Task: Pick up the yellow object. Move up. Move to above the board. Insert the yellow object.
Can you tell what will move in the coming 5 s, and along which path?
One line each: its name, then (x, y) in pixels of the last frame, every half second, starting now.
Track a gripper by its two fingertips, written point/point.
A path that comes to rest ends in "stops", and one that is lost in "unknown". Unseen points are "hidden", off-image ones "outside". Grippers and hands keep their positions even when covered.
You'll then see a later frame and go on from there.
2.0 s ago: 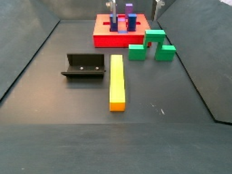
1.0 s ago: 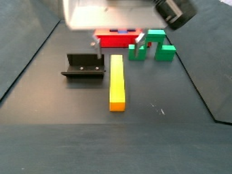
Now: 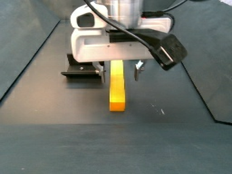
yellow bar block: (117, 83) (117, 83) (117, 83) (117, 83) (117, 83) (119, 83) (122, 83) (125, 82) (124, 81) (124, 79) (123, 77)
gripper: (103, 79)/(133, 78) (105, 80)/(136, 80) (98, 77)/(127, 78) (101, 80)/(130, 81) (104, 82)/(132, 82) (109, 81)/(136, 81) (109, 81)/(137, 80) (117, 79)/(129, 79) (117, 79)/(129, 78) (117, 77)/(129, 77) (116, 73)/(128, 73)

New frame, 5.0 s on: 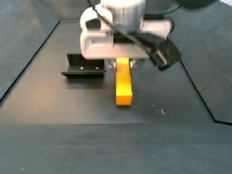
yellow bar block: (123, 77) (127, 46) hidden hidden hidden hidden hidden (109, 2) (112, 3) (117, 4) (123, 3)
gripper: (116, 73)/(128, 73) (117, 45)/(131, 45) outside outside outside outside outside outside outside (113, 4)/(122, 3) (117, 0)/outside

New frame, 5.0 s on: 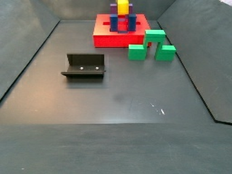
yellow bar block: (123, 3) (123, 6) (123, 8) (123, 10) stops
gripper: (117, 0)/outside (117, 6)/(126, 5) (117, 8)/(126, 7) (117, 7)/(126, 6) (118, 8)/(126, 7) (117, 7)/(126, 6) (116, 7)/(125, 6) (117, 8)/(125, 6) (116, 8)/(125, 7) (116, 9)/(125, 7) (117, 10)/(126, 9)

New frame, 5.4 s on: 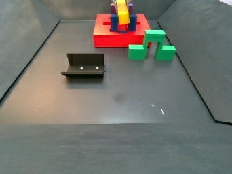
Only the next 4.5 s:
yellow bar block: (123, 11) (123, 12) (123, 13) (123, 14) (123, 15) (123, 16) (124, 16) (123, 18) (122, 20) (123, 21)
gripper: (117, 11)/(126, 9) (117, 11)/(126, 9) (117, 11)/(126, 10) (118, 12)/(126, 11) (118, 14)/(126, 14) (118, 15)/(126, 14) (118, 14)/(126, 14) (117, 17)/(126, 17) (117, 21)/(125, 20) (117, 21)/(125, 21)

